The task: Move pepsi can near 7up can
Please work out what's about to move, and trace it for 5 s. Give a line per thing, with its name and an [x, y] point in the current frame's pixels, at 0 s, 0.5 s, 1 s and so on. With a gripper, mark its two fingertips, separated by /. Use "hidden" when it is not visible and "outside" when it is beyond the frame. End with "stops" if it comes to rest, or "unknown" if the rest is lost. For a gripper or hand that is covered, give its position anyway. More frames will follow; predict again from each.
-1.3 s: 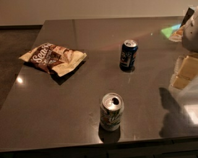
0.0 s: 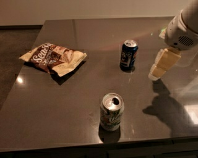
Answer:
blue pepsi can: [128, 55] [128, 55] [128, 55] [128, 55] [128, 55] [128, 55] [128, 55] [131, 55] [136, 58] [139, 72] [140, 87]
robot gripper: [152, 78]/[160, 36] [143, 69]/[157, 34] [136, 62]/[153, 32] [130, 60]/[149, 30] [125, 60]/[144, 30] [122, 60]/[138, 35] [123, 55]/[130, 43] [127, 55]/[133, 42] [133, 60]/[136, 44] [140, 74]/[137, 55] [142, 92]/[135, 69]

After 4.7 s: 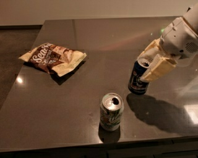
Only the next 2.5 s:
blue pepsi can: [141, 76] [139, 90] [134, 101] [133, 101] [132, 102] [131, 102]
robot gripper: [142, 79]/[138, 59] [141, 96]/[133, 73] [136, 108]/[127, 85] [141, 116]/[125, 79] [145, 123]/[124, 72] [148, 128]/[123, 68]

